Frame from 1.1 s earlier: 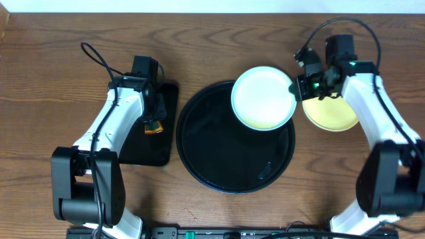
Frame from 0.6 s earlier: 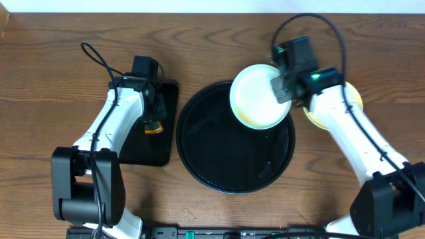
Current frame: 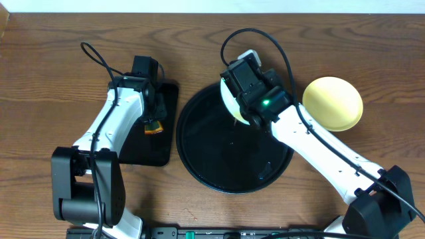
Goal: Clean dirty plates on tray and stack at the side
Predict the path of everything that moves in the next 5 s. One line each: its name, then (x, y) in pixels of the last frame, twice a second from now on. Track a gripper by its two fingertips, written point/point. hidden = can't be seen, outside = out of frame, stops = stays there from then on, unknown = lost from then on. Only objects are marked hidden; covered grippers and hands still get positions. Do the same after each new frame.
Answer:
pale green plate: (247, 94) (280, 87) (313, 79) (334, 92) (334, 102) stops
robot's left gripper: (145, 117)/(157, 115) (145, 117)/(157, 115) (145, 117)/(157, 115) (145, 117)/(157, 115) (145, 117)/(157, 115) (139, 120)/(162, 117) (130, 122)/(156, 118) (119, 138)/(147, 133) (113, 141)/(143, 136) stops
robot's right gripper: (268, 80)/(268, 80) (282, 79)/(282, 79) (348, 88)/(348, 88) (368, 105)/(368, 105) (346, 102)/(360, 111) (299, 106)/(327, 113) (300, 101)/(334, 103) (303, 133)/(340, 132) (306, 145)/(344, 145) (311, 144)/(349, 144) (325, 131)/(363, 134)

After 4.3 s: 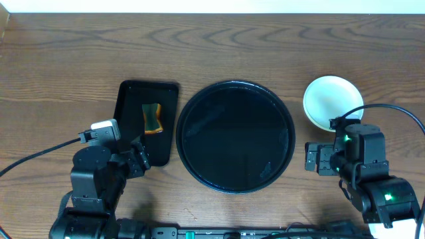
robot's left gripper: (113, 141)/(143, 136) (114, 141)/(143, 136) (114, 141)/(143, 136) (114, 141)/(143, 136) (114, 141)/(143, 136) (114, 141)/(143, 136) (115, 143)/(144, 138) (122, 135)/(148, 132) stops
robot's right gripper: (307, 145)/(344, 145) (323, 133)/(363, 136) (324, 128)/(362, 131) (313, 136)/(350, 136) stops

